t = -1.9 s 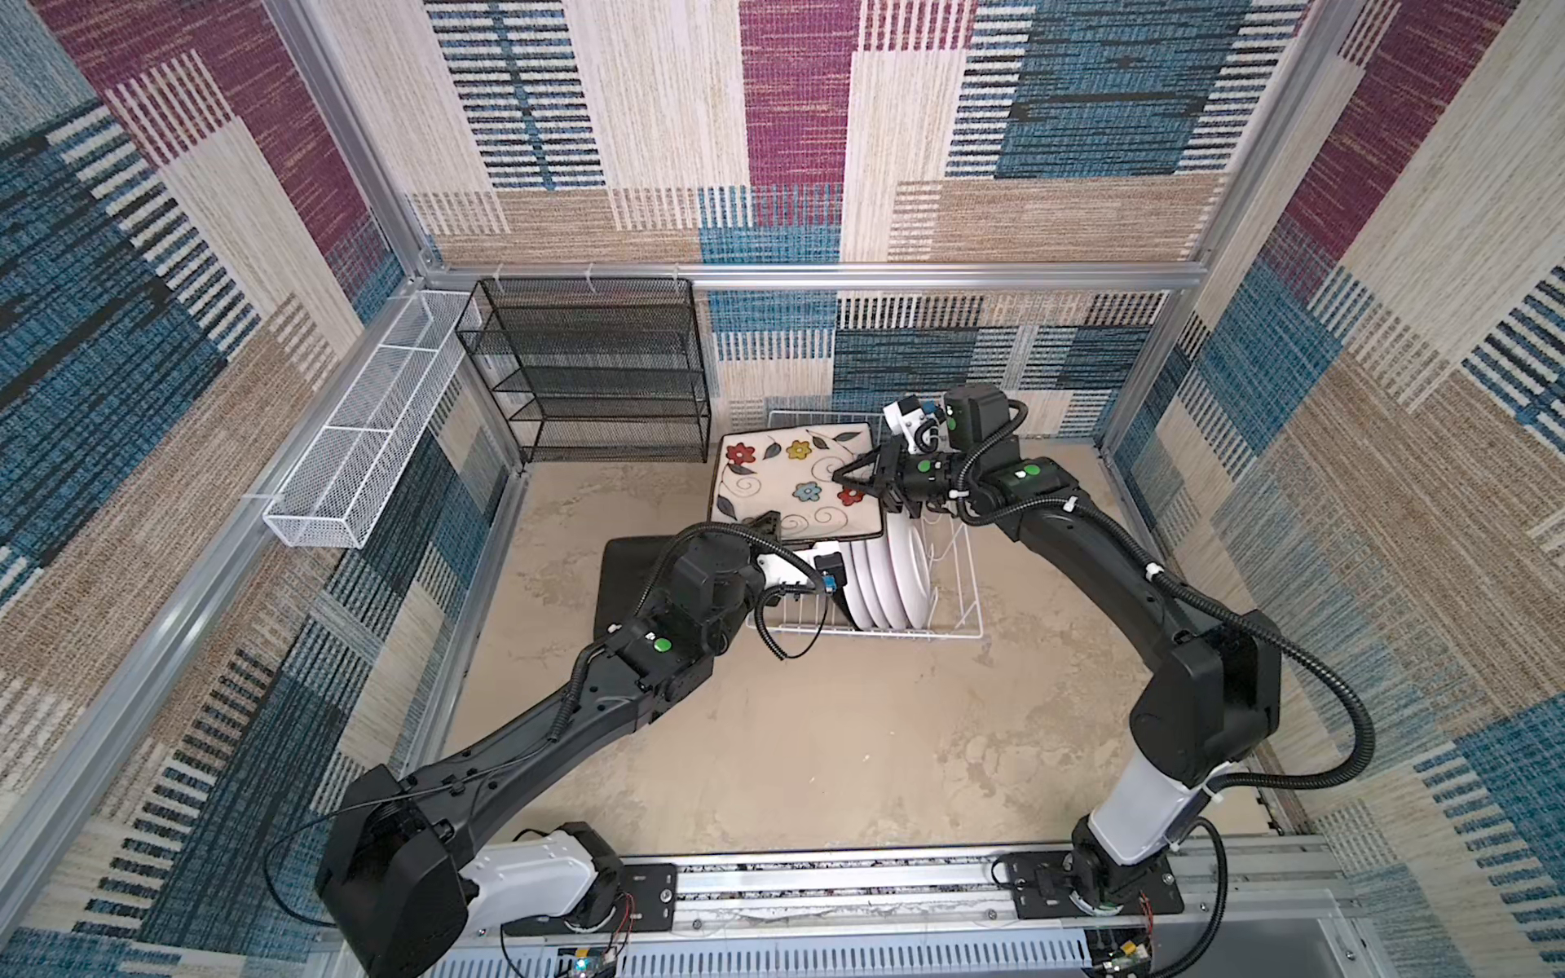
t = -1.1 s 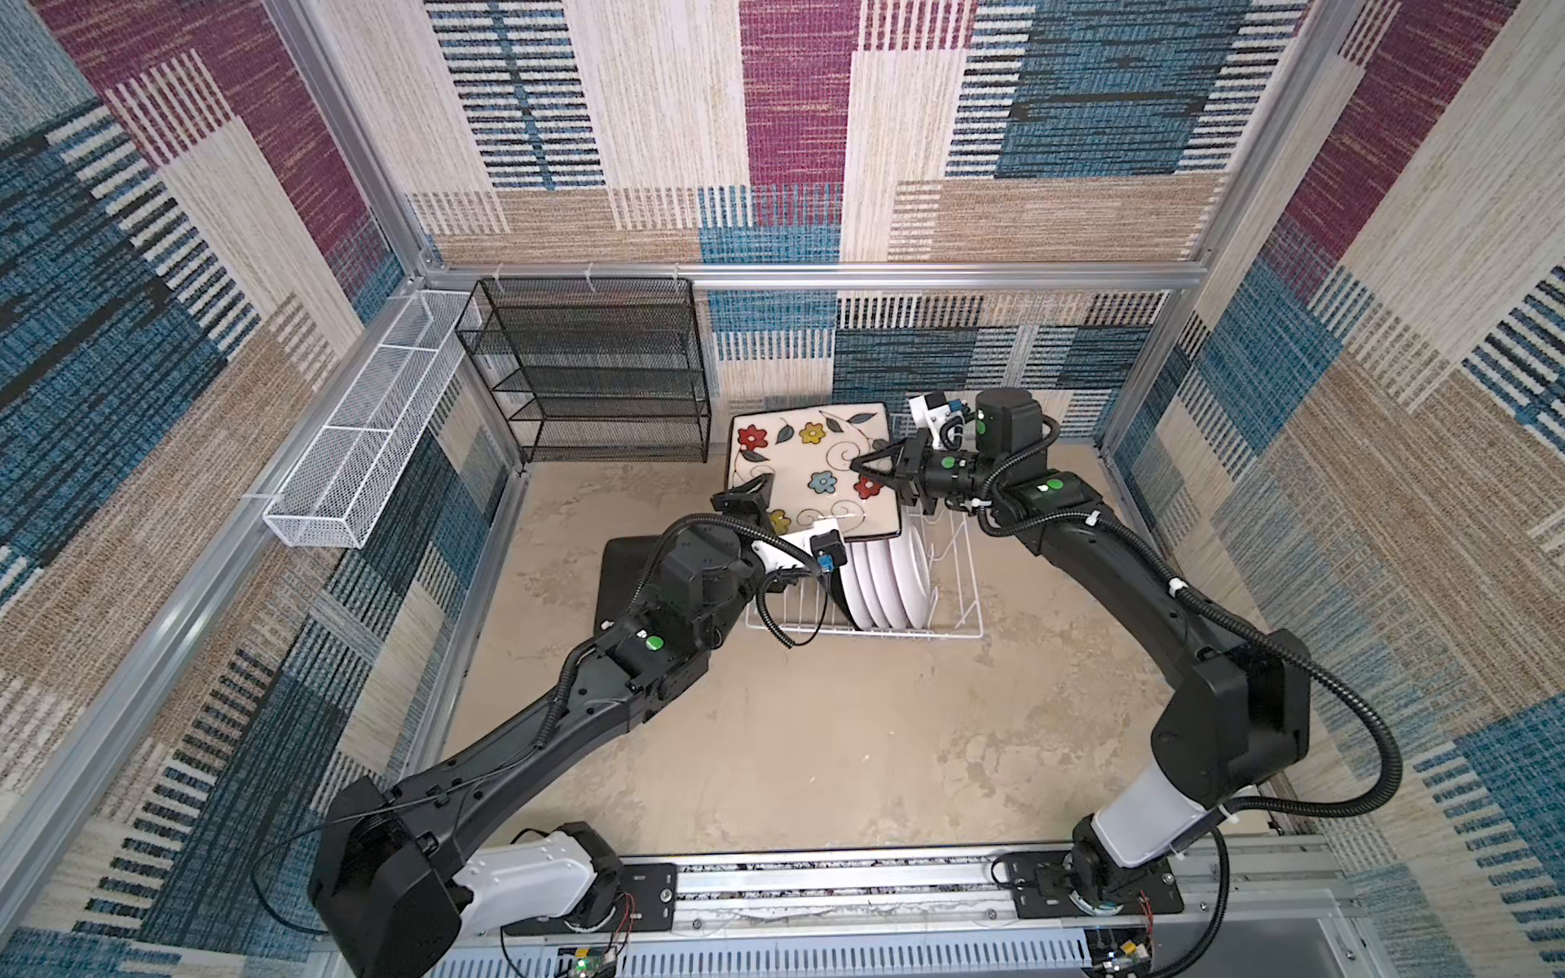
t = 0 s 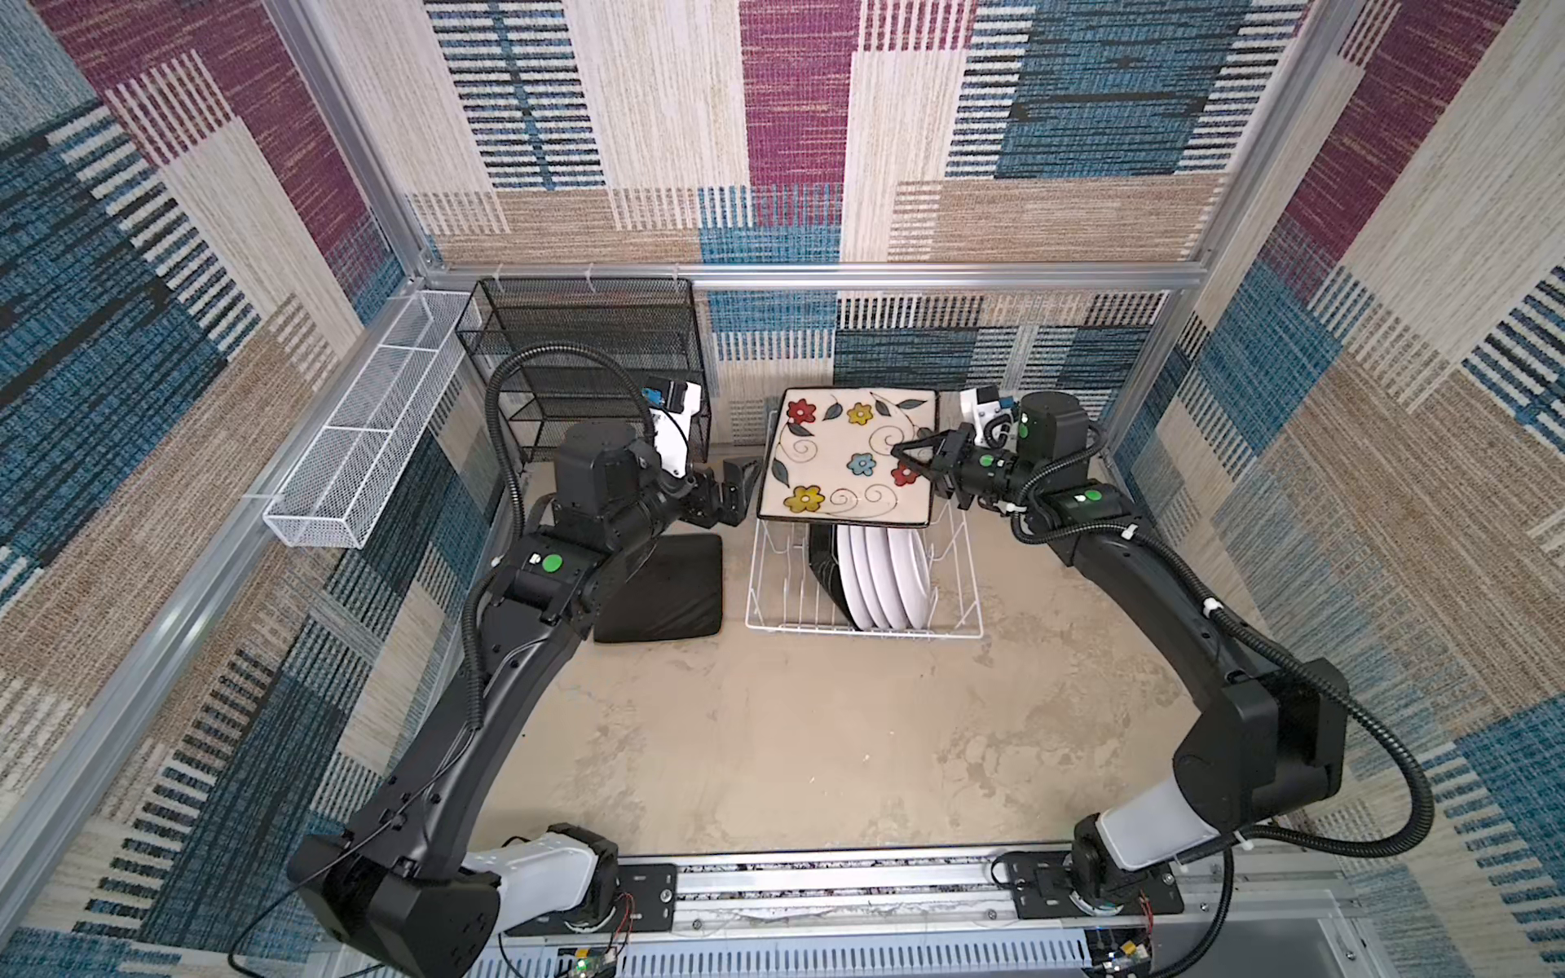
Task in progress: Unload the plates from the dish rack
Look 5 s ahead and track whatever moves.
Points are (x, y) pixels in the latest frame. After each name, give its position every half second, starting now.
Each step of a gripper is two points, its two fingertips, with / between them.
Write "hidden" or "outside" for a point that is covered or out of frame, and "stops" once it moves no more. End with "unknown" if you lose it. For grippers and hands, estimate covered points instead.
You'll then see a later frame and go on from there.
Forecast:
square floral plate: (849, 455) (843, 465) (837, 470) (836, 470) (841, 469) (841, 477) (826, 469) (773, 465) (700, 489) (667, 524) (660, 536)
robot's left gripper: (695, 445)/(761, 462) (737, 474)/(777, 461) (775, 485)/(799, 466) (797, 488)/(807, 477) (801, 482)/(804, 478) (798, 485)/(802, 481) (782, 477)/(786, 473) (730, 471)/(737, 469) (655, 493)/(663, 492) (620, 524)/(629, 522) (624, 539)/(632, 538)
robot's right gripper: (894, 448)/(897, 454) (889, 454)/(891, 459) (881, 458)/(884, 463) (876, 460)/(877, 465) (877, 460)/(878, 465) (877, 445)/(887, 467) (895, 422)/(920, 435) (901, 458)/(938, 431) (856, 510)/(897, 461) (837, 534)/(878, 483) (834, 537)/(874, 488)

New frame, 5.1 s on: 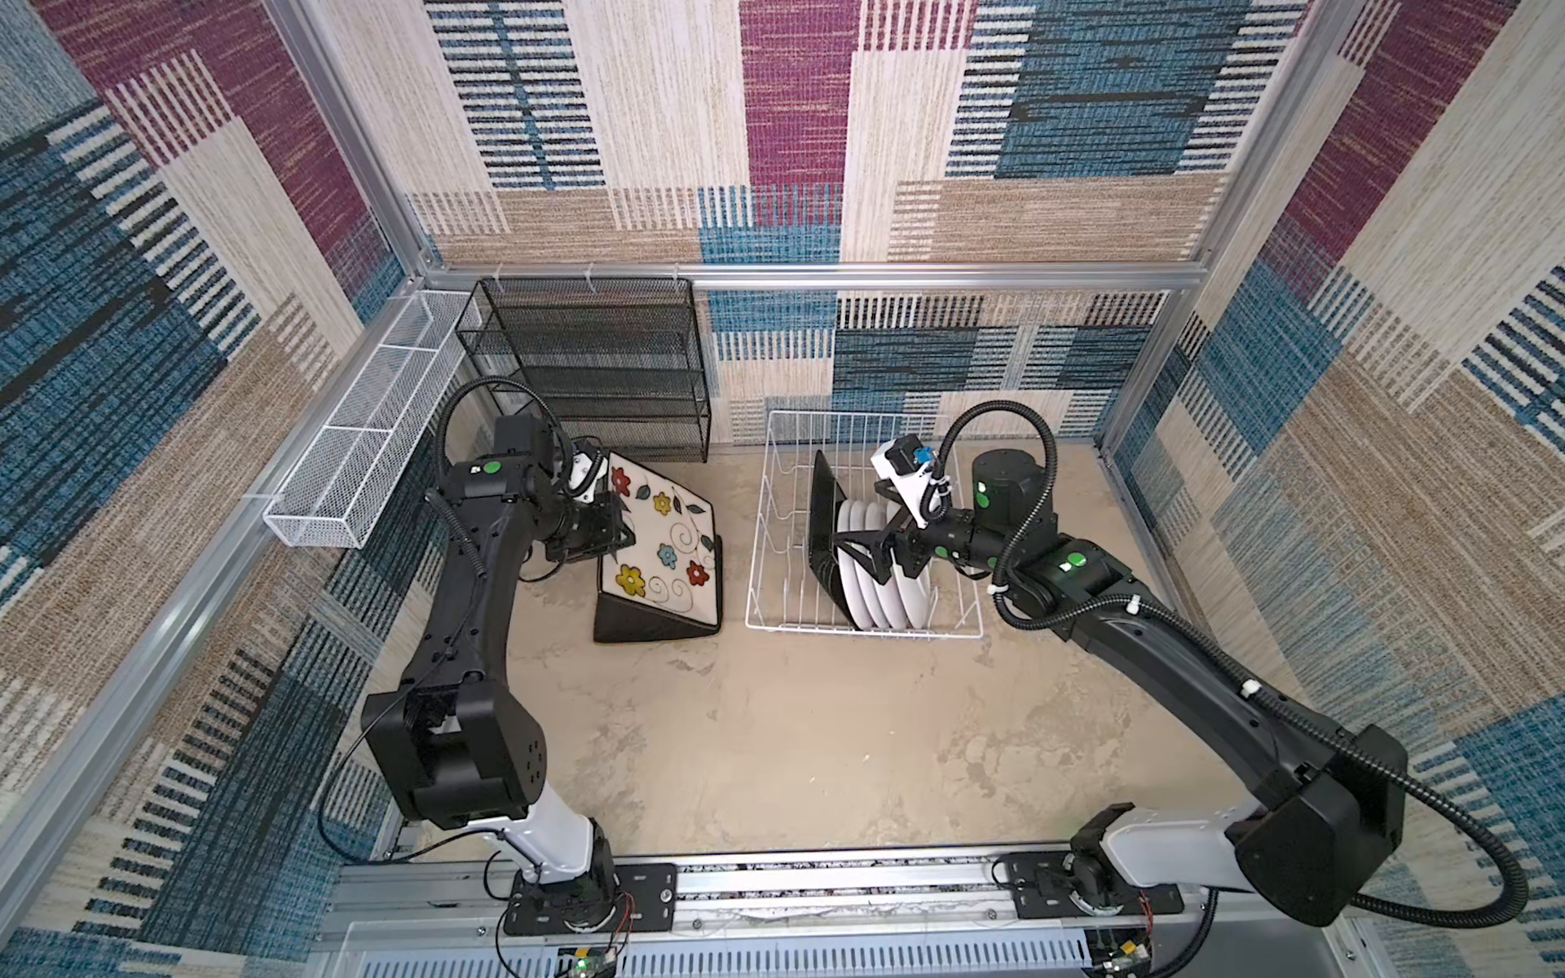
square floral plate: (660, 538) (660, 543) (660, 552) (660, 562) (660, 566) (656, 572) (660, 578) stops
robot's left gripper: (625, 541)/(632, 539) (624, 546)/(631, 543) (620, 558)/(626, 555) (624, 564)/(630, 561) (626, 570)/(631, 566) (616, 580)/(625, 574) (605, 594)/(616, 586) (597, 593)/(613, 582) (590, 582)/(611, 567) (632, 633)/(633, 632) (631, 673)/(632, 672)

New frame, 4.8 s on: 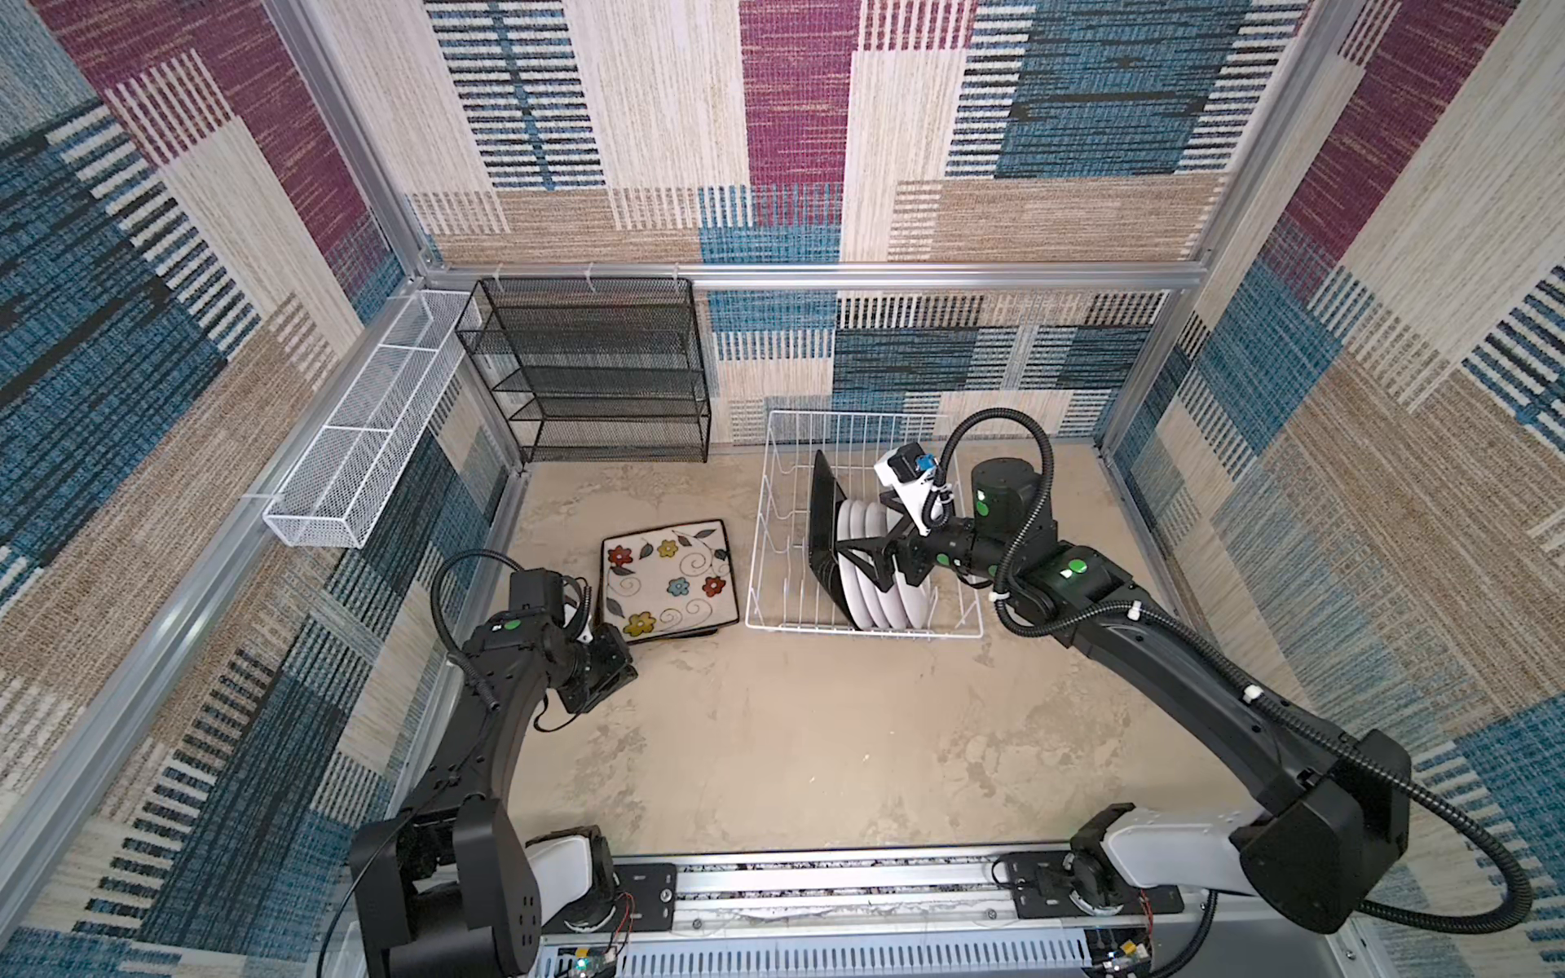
robot's left gripper: (634, 675)/(635, 673) (625, 667)/(626, 666) (617, 657)/(617, 657) (609, 651)/(610, 651) (603, 610)/(604, 609) (656, 535)/(684, 523) (756, 520)/(797, 511) (805, 520)/(831, 514) (824, 520)/(833, 517) stops
robot's right gripper: (838, 545)/(880, 500) (840, 544)/(883, 499) (842, 541)/(886, 498) (843, 541)/(887, 497) (850, 539)/(898, 497) (867, 523)/(924, 492) (878, 533)/(936, 505) (896, 532)/(957, 507) (902, 529)/(963, 506) stops

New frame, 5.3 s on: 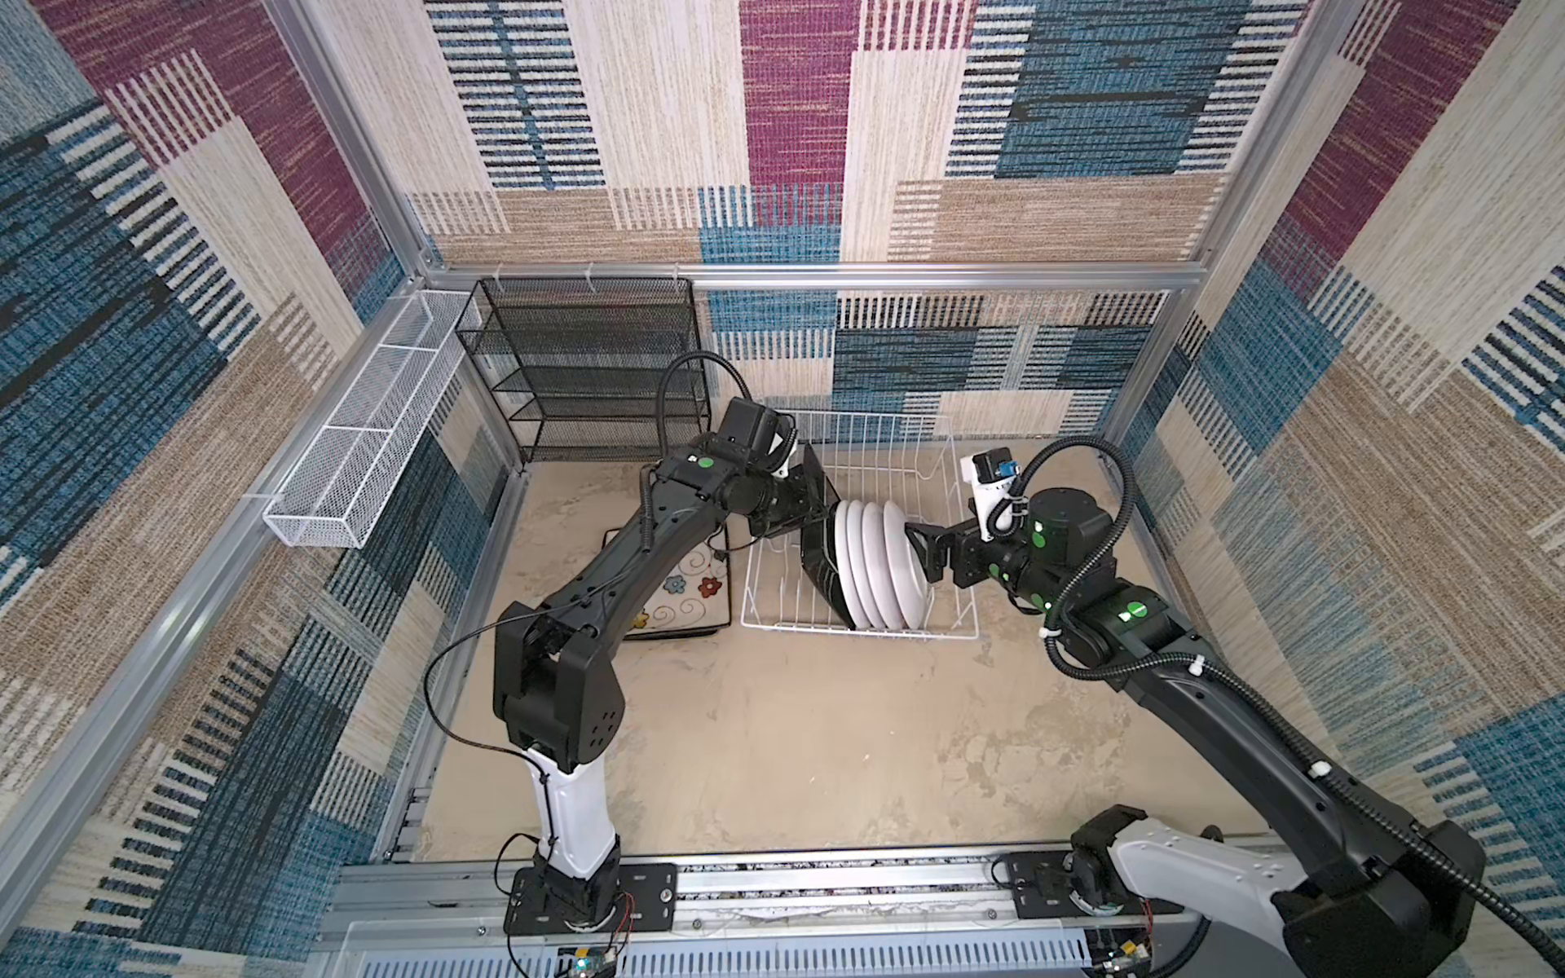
square floral plate: (824, 533) (819, 523) (800, 521) (790, 517) (784, 504) (785, 492) (793, 489) (805, 491) (818, 495) (831, 500) (836, 500)
robot's left gripper: (820, 514)/(826, 512) (812, 500)/(818, 498) (796, 490)/(801, 488) (793, 482)/(797, 481) (789, 470)/(794, 469) (789, 467)/(794, 468) (796, 495)/(800, 500) (794, 506)/(797, 512) (813, 529)/(815, 534) (832, 542)/(832, 547) (835, 543)/(835, 548)
robot's right gripper: (908, 526)/(969, 504) (907, 523)/(968, 501) (905, 522)/(965, 500) (902, 523)/(962, 501) (896, 512)/(955, 497) (903, 482)/(955, 488) (914, 457)/(949, 483) (905, 432)/(932, 463) (881, 436)/(902, 463) (864, 479)/(879, 497) (874, 499)/(875, 502)

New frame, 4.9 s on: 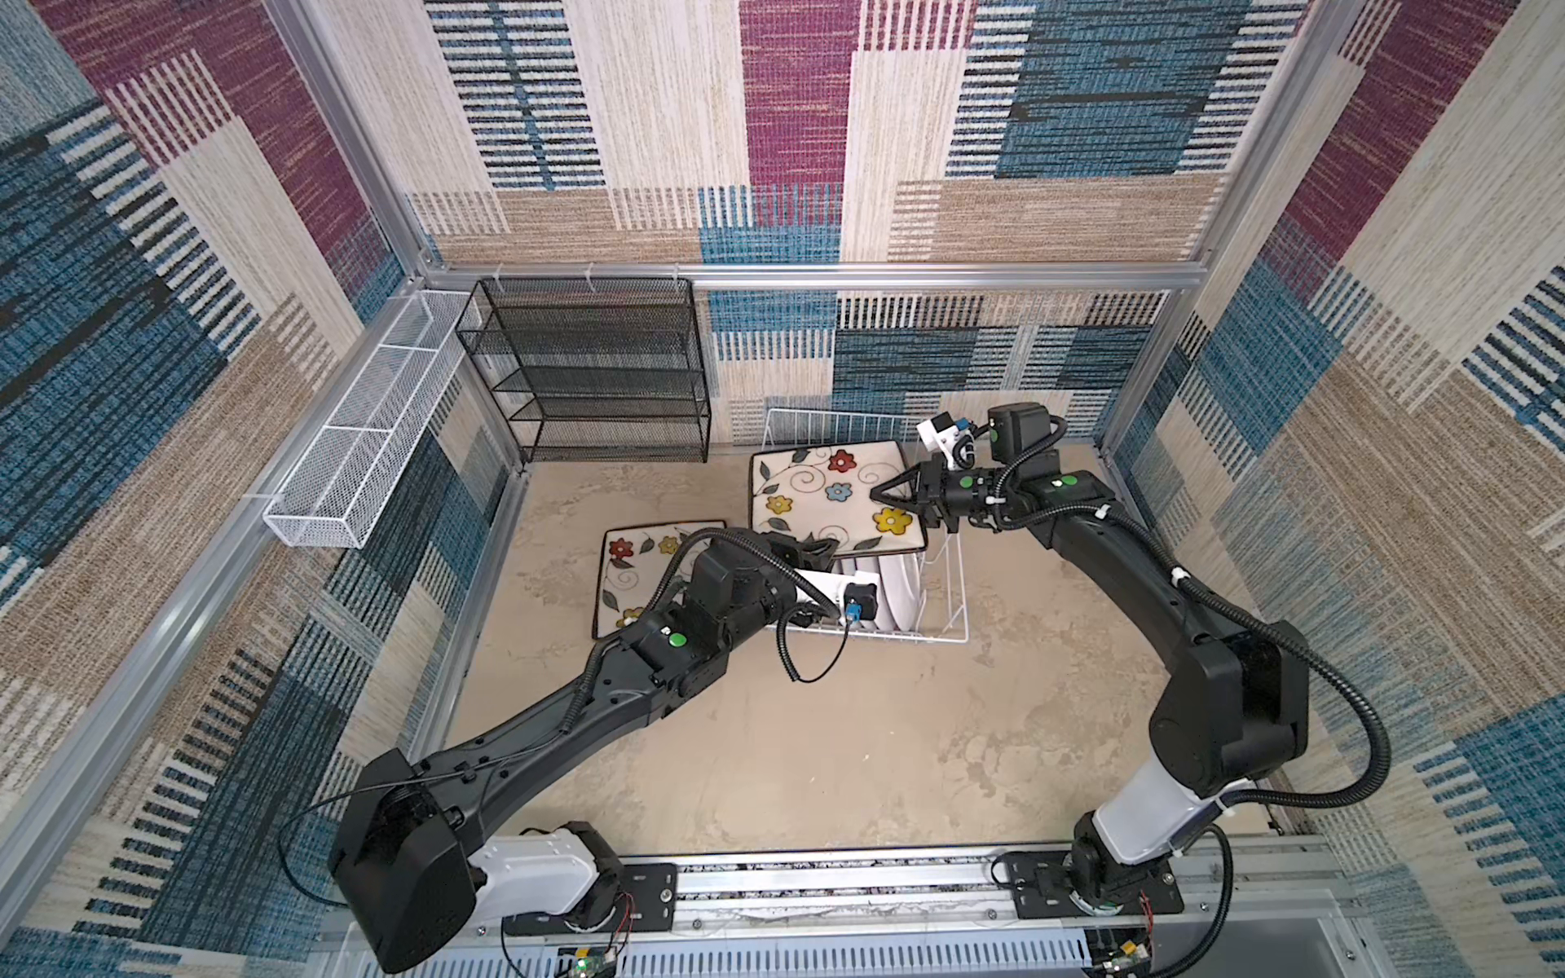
square floral plate: (836, 501) (836, 494) (841, 469) (847, 452) (849, 460) (851, 470) (848, 474) (848, 477) (853, 477) (848, 475) (823, 465)
robot's left gripper: (835, 540)/(835, 545) (835, 534)/(837, 548) (815, 494)/(840, 565) (734, 449)/(799, 503) (700, 449)/(749, 444) (757, 484)/(786, 467) (779, 499)/(794, 485) (804, 499)/(811, 490) (815, 493)/(817, 489) (812, 491)/(815, 487) (799, 476)/(803, 472)
robot's right gripper: (871, 496)/(875, 502) (874, 486)/(876, 490) (882, 459)/(884, 463) (889, 441)/(890, 446) (891, 450)/(892, 454) (890, 462)/(892, 466) (887, 466)/(889, 470) (885, 469)/(886, 473) (888, 471)/(889, 476) (888, 460)/(895, 475) (918, 432)/(946, 447)

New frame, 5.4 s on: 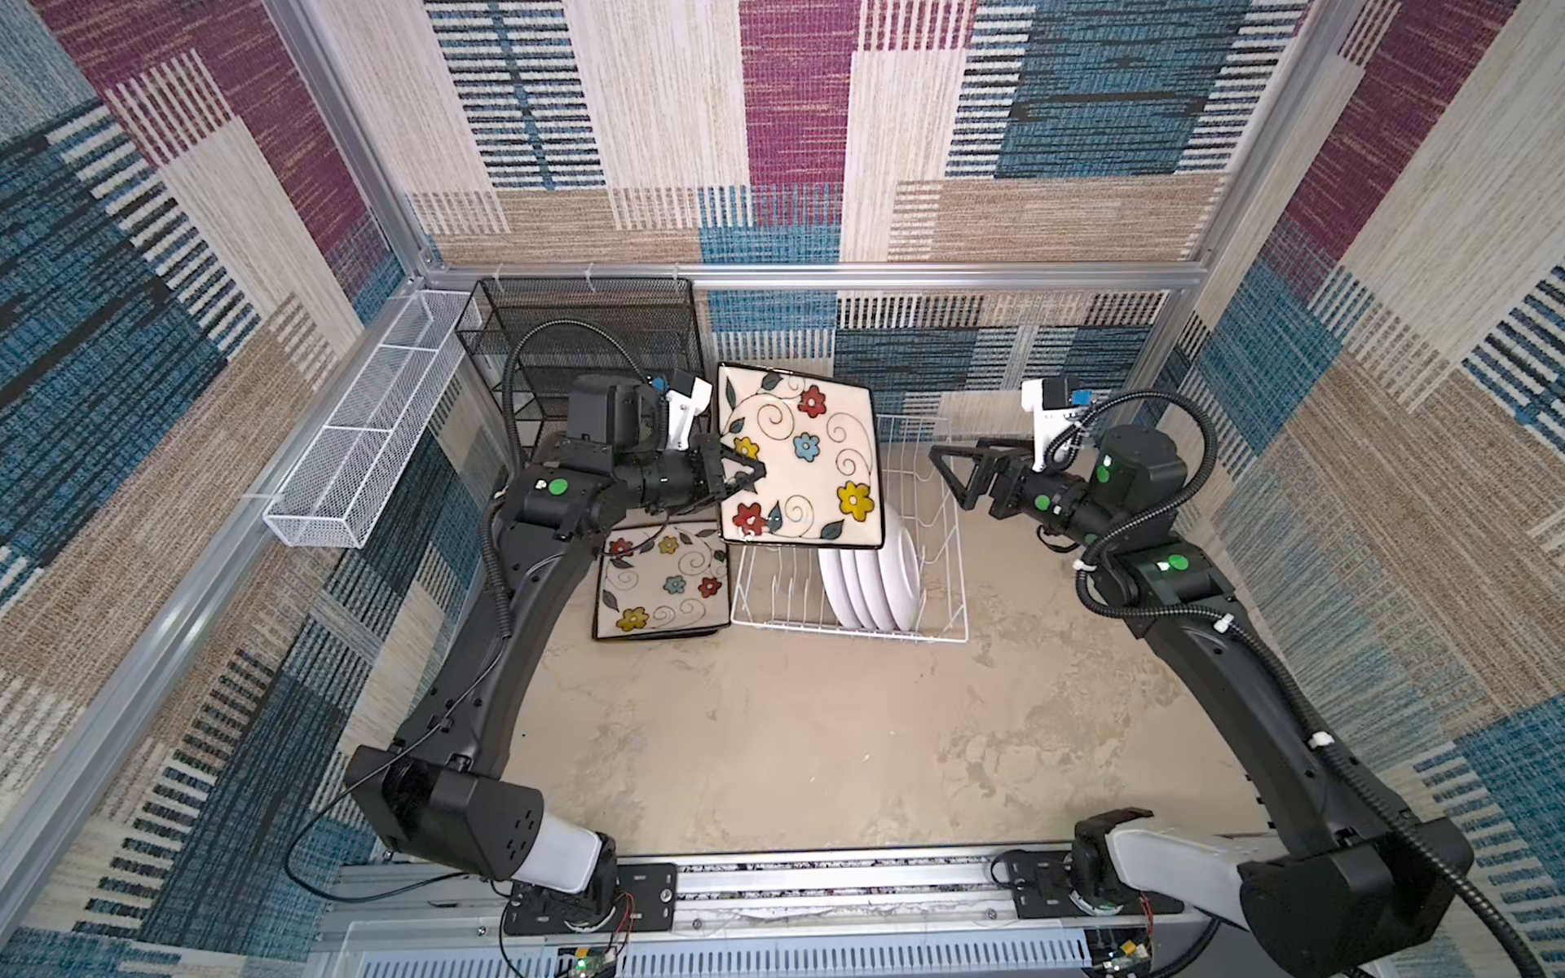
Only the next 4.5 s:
square floral plate: (802, 457) (734, 491) (666, 524) (646, 536) (658, 540) (660, 544) (663, 555) (663, 560) stops
robot's left gripper: (758, 471)/(763, 468) (667, 502)/(674, 500) (618, 530)/(626, 528) (610, 546)/(617, 544) (625, 544)/(631, 542) (629, 551)/(634, 548) (631, 560)/(636, 557) (631, 567)/(635, 564) (626, 571)/(632, 567) (610, 589)/(623, 581)
robot's right gripper: (933, 450)/(978, 443) (889, 511)/(941, 473) (870, 525)/(918, 481) (856, 538)/(901, 494) (852, 537)/(897, 495) (846, 534)/(891, 497) (844, 537)/(888, 501) stops

